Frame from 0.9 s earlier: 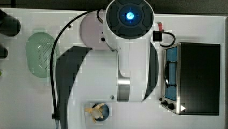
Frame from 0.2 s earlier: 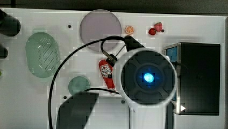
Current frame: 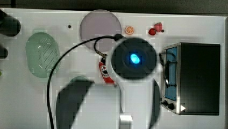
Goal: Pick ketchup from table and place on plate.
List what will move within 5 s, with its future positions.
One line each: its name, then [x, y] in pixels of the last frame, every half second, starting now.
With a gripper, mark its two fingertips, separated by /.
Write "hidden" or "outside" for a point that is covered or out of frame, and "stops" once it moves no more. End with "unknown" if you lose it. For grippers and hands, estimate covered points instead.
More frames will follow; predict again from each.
red ketchup bottle: [107, 75] hidden hidden [107, 75] [107, 75] [107, 72] [108, 70] hidden hidden [110, 37] [110, 35]
gripper: [131, 76]/[110, 64] [117, 77]/[98, 75] [117, 72]/[101, 72] [117, 71]/[102, 73] [114, 75]/[101, 77] [113, 71]/[103, 74] [114, 71]/[103, 73] [114, 54]/[100, 56] [116, 34]/[103, 36] [116, 38]/[105, 37] [115, 35]/[101, 34]

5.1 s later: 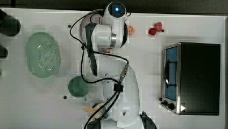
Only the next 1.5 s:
gripper: [115, 35]/[100, 33] [113, 33]/[99, 26] [117, 24]/[100, 10] [131, 41]/[111, 24]

